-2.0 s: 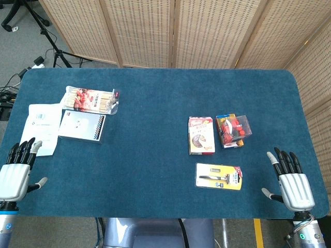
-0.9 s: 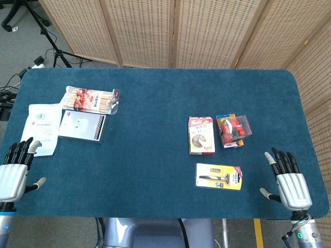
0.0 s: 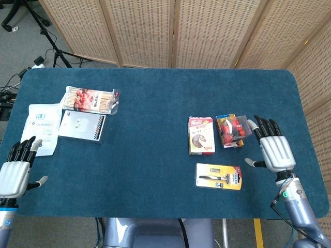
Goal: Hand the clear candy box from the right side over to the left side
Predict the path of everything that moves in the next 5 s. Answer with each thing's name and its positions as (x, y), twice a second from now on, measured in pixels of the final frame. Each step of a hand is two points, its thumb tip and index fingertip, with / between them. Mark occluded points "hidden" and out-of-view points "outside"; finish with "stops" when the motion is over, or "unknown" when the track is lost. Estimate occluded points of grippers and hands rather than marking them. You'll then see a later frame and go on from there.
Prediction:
clear box of red candies: (236, 130) (236, 130) (236, 130) (235, 129) (231, 127) (213, 121) (184, 119) (159, 125) (140, 132) (139, 138) (140, 139)
right robot hand: (246, 160)/(248, 120) (236, 146)/(233, 108) (238, 144)/(237, 109) (238, 142)/(239, 112) (236, 138)/(235, 111) (219, 132)/(215, 103) (189, 130)/(184, 101) (163, 136)/(159, 109) (144, 143)/(141, 115) (144, 148)/(140, 118) (160, 144)/(154, 110)

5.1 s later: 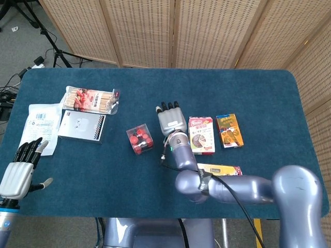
clear box of red candies: (140, 139) (140, 139) (140, 139) (140, 139) (140, 139) (140, 139) (140, 139) (139, 140) (134, 132) (112, 143) (87, 157)
left robot hand: (52, 179)/(48, 142) (56, 182)/(54, 144) (69, 178)/(71, 141) (86, 164)/(88, 124) (113, 157)/(116, 117) (138, 158)/(143, 122) (142, 156)/(145, 122) (140, 153)/(141, 126) (134, 144)/(138, 117) (108, 156)/(119, 129) (82, 171)/(94, 143)
right robot hand: (164, 143)/(157, 108) (228, 141)/(221, 98) (272, 171)/(281, 133) (280, 181)/(293, 143) (279, 183)/(292, 145) (279, 186)/(293, 148) (280, 187)/(294, 148) stops

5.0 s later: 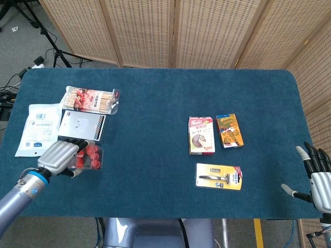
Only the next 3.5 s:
clear box of red candies: (87, 157) (60, 157) (58, 152) (65, 150) (66, 150) (68, 150) stops
left robot hand: (82, 171)/(94, 143) (55, 170)/(68, 143) (53, 164)/(65, 139) (59, 161)/(71, 137) (57, 161)/(68, 136) (55, 160)/(66, 130) (59, 163)/(67, 128) (55, 170)/(58, 135)

